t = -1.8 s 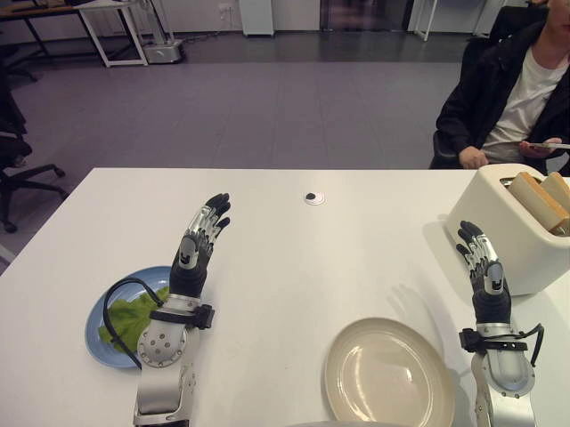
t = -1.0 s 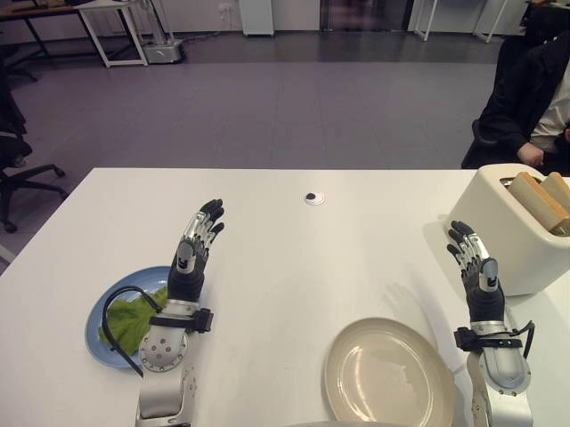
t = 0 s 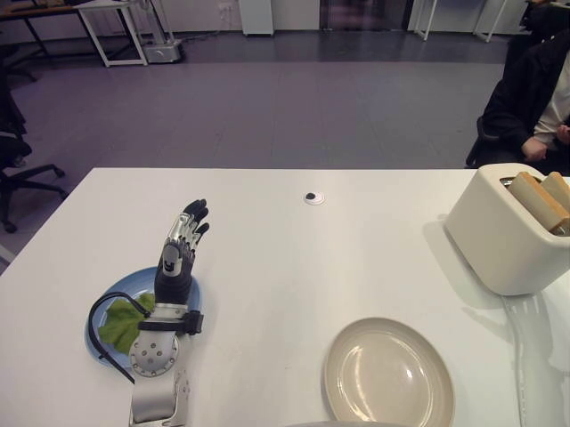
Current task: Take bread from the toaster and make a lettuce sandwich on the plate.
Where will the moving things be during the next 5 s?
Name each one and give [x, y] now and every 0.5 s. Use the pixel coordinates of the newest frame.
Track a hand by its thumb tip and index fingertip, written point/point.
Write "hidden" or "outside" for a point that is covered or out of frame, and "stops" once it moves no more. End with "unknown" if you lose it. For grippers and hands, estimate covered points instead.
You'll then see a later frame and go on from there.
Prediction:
slice of bread: [558, 199] [558, 197] [558, 196] hidden hidden [387, 383] [385, 390] stops
green lettuce leaf: [142, 318] [142, 318] [142, 318] [142, 318] [142, 318] [142, 318] [142, 318] [143, 317] [145, 317] [153, 306] [167, 288]
left robot hand: [171, 246]/[199, 201] [169, 247]/[197, 201] [167, 247]/[195, 200] [167, 248]/[196, 200] [171, 248]/[199, 200] [173, 249]/[200, 201] [163, 242]/[191, 194] [157, 244]/[166, 209] [160, 310]/[153, 271] [168, 323]/[156, 288] [179, 300]/[172, 275]
right robot hand: outside outside outside outside outside [411, 357]/[400, 334] [443, 313]/[399, 292] [497, 258]/[415, 233] [508, 248]/[426, 222] [512, 241]/[430, 215] [511, 236]/[430, 211]
human hand on the left: [545, 151]/[541, 159] [550, 153]/[545, 161] [547, 153]/[542, 163] [521, 149]/[513, 163] [502, 155]/[490, 163] [492, 159]/[478, 164] stops
human hand on the right: [560, 128]/[558, 135] outside outside outside outside [562, 149]/[562, 156] [562, 151]/[562, 156] stops

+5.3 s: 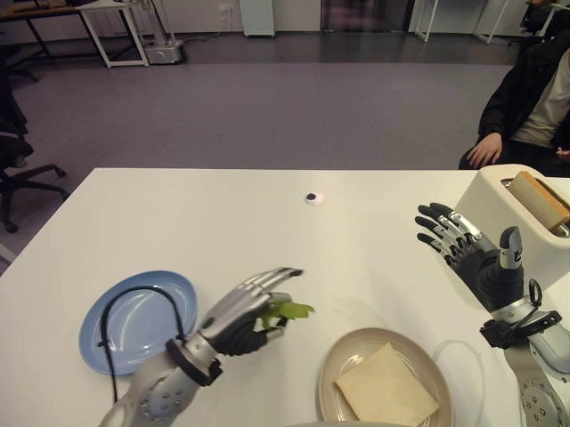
slice of bread: [537, 205] [537, 205] [537, 205] [537, 205] [537, 205] [539, 205] [542, 206] [552, 163] [463, 228] [397, 348] [391, 384]
green lettuce leaf: [281, 312] [387, 372] [381, 390] [379, 387] [378, 386] [378, 386] [378, 386] [378, 386] [378, 386] [378, 387] [384, 390]
left robot hand: [285, 325]/[290, 298] [392, 387]/[417, 372] [379, 418]/[438, 393] [346, 416]/[405, 368] [230, 305]/[257, 249] [196, 279]/[215, 222] [187, 280]/[208, 223] [191, 279]/[209, 222] [197, 281]/[213, 222] [201, 282]/[216, 222] [202, 284]/[216, 223]
right robot hand: [512, 228]/[431, 204] [499, 213]/[415, 192] [494, 203]/[411, 184] [518, 185]/[439, 167] [532, 194]/[539, 168] [539, 206]/[562, 181] [545, 218]/[560, 197] outside [427, 271]/[415, 246] [419, 329]/[407, 304] [430, 343]/[405, 325]

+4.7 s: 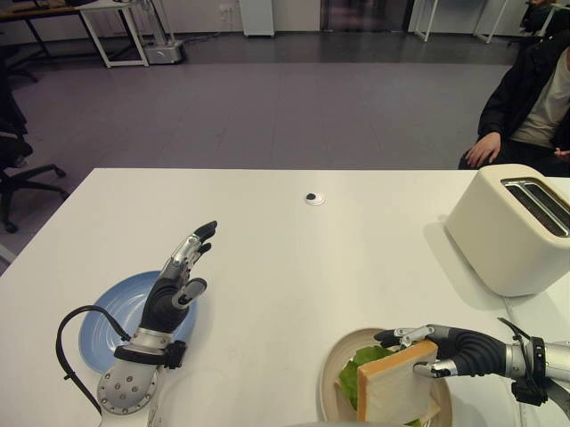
slice of bread: [387, 391] [395, 397] [400, 401] [400, 401] [400, 401] [400, 401] [386, 366] [370, 321] [353, 277] [349, 265] [345, 253]
slice of bread: [395, 387] [388, 383] [384, 380] [384, 380] [384, 380] [384, 380] [371, 344] [355, 299] [339, 254] [335, 243] [331, 233]
green lettuce leaf: [379, 387] [387, 391] [393, 394] [393, 394] [393, 394] [393, 394] [381, 360] [365, 316] [350, 273] [346, 261] [342, 250]
beige plate: [386, 391] [395, 398] [400, 401] [400, 401] [400, 401] [400, 401] [386, 365] [370, 319] [353, 274] [348, 262] [344, 251]
left robot hand: [202, 283]/[216, 222] [202, 284]/[216, 224] [202, 285]/[216, 225] [231, 326]/[254, 266] [277, 396]/[309, 350] [287, 420]/[308, 406] [300, 400]/[316, 389] [314, 367]/[326, 353] [328, 335]/[337, 318] [273, 303]/[289, 275] [219, 270]/[241, 233]
right robot hand: [414, 367]/[402, 342] [440, 327]/[407, 314] [456, 310]/[419, 292] [483, 350]/[464, 320] [521, 395]/[509, 370] outside outside outside [379, 334]/[370, 317] [422, 296]/[399, 271] [466, 258]/[429, 225]

